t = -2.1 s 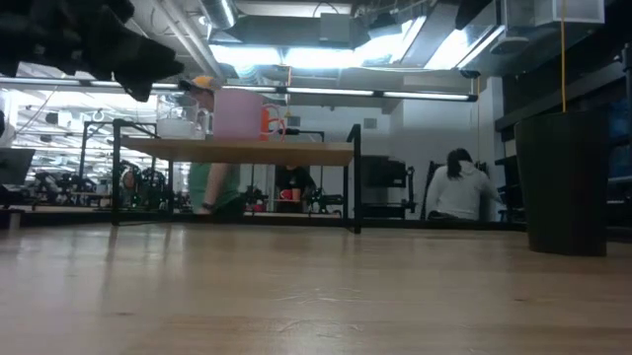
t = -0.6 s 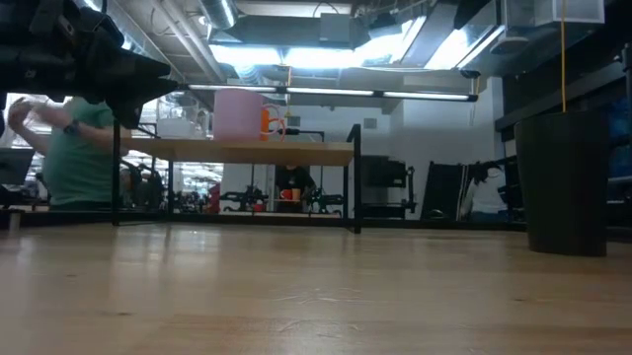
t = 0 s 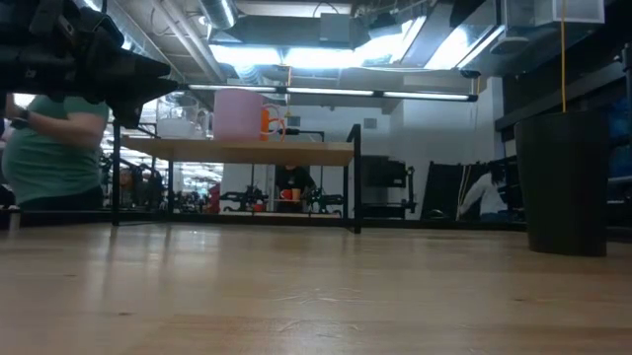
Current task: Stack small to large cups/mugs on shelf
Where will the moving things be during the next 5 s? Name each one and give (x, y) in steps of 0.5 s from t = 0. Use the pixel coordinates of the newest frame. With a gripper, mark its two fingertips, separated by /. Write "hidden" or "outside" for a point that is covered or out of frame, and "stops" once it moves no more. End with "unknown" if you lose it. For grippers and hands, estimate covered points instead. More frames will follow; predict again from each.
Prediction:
tall black cup: (564, 183) (564, 183) (564, 183) (564, 183) (564, 183) (564, 183) (565, 183) (563, 177) (502, 84) (382, 16) (367, 45)
robot's right gripper: (454, 13)/(454, 18) (451, 12)/(451, 17) (451, 12)/(450, 17) (462, 19)/(460, 28) (510, 57)/(500, 70) (547, 104)/(528, 118) (551, 143)/(530, 153) (551, 167)/(539, 171) (491, 88)/(491, 88) (389, 1)/(389, 1) (349, 71)/(349, 71)

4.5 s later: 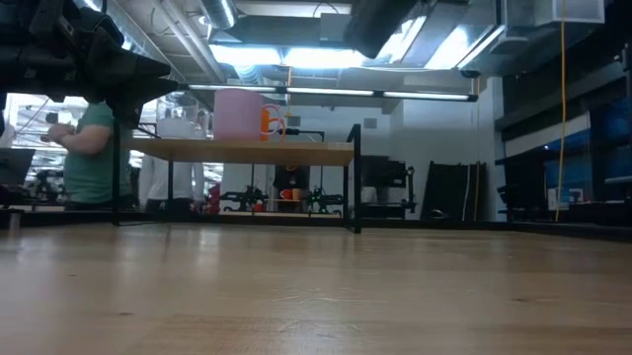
tall black cup: (382, 16) (367, 45) (351, 74) (339, 97) (339, 101) (336, 104) (332, 106) (330, 106) stops
robot's right gripper: (389, 1)/(389, 1) (349, 71)/(349, 71) (340, 76)/(340, 76) (338, 90)/(338, 90) (339, 92)/(339, 92) (339, 91)/(339, 92) (327, 85)/(329, 88) (319, 81)/(322, 83) (347, 17)/(349, 21) (382, 30)/(381, 38) (351, 74)/(350, 82)

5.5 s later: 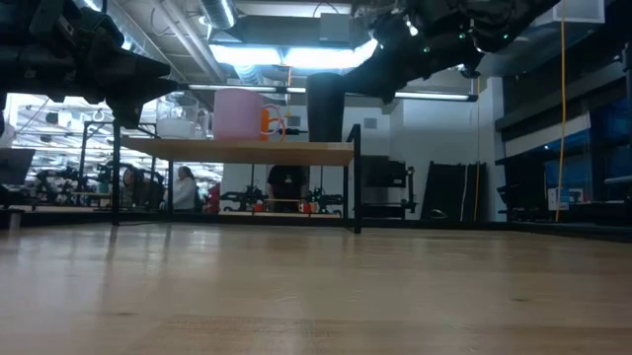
tall black cup: (326, 107) (326, 107) (324, 108) (319, 109) (316, 111) (316, 111) (316, 113) stops
robot's right gripper: (339, 73)/(339, 80) (334, 81)/(333, 88) (325, 92)/(325, 98) (306, 93)/(306, 99) (309, 100)/(310, 104) (309, 100)/(310, 104) (309, 100)/(310, 104) (310, 100)/(311, 103) (314, 103)/(316, 107) (317, 104)/(320, 106) (330, 76)/(330, 83)

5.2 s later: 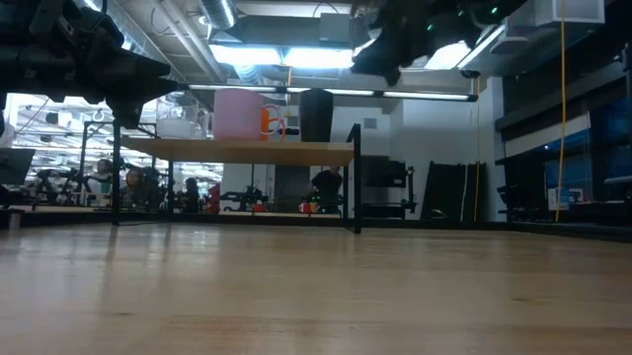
robot's right gripper: (350, 55)/(348, 63) (420, 13)/(415, 25) outside outside outside/(576, 8) outside/(615, 31) outside/(630, 57) outside outside outside (417, 10)/(417, 10)

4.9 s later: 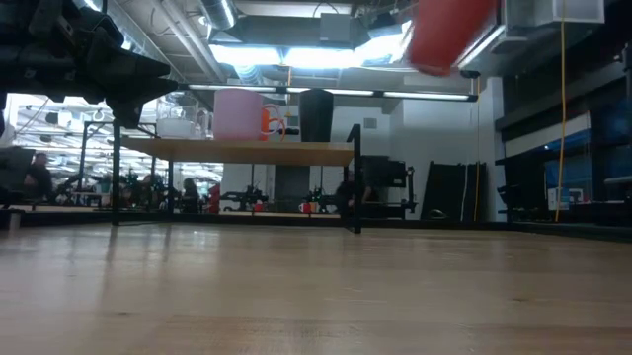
tall orange cup: (451, 18) (348, 34) (338, 75) (336, 95) (339, 103) (340, 105) (339, 104) (332, 105) (323, 106) stops
robot's right gripper: (449, 10)/(449, 10) (350, 34)/(350, 34) (340, 83)/(340, 83) (342, 95)/(342, 95) (343, 97)/(344, 98) (341, 96)/(343, 99) (331, 90)/(337, 97) (324, 87)/(331, 94) (321, 76)/(327, 83) (350, 34)/(354, 43) (373, 47)/(373, 58)

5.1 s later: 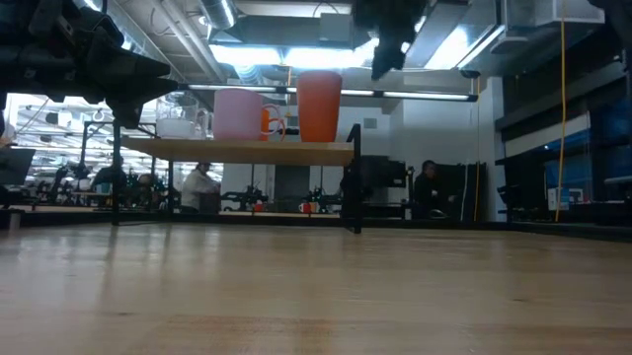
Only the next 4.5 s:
robot's right gripper: (373, 57)/(373, 68) (351, 107)/(352, 113) (338, 107)/(341, 112) (332, 102)/(335, 107) (370, 87)/(372, 94) (429, 53)/(428, 65) (472, 45)/(467, 58) (489, 60)/(481, 72) (488, 68)/(481, 81) (488, 68)/(481, 81)

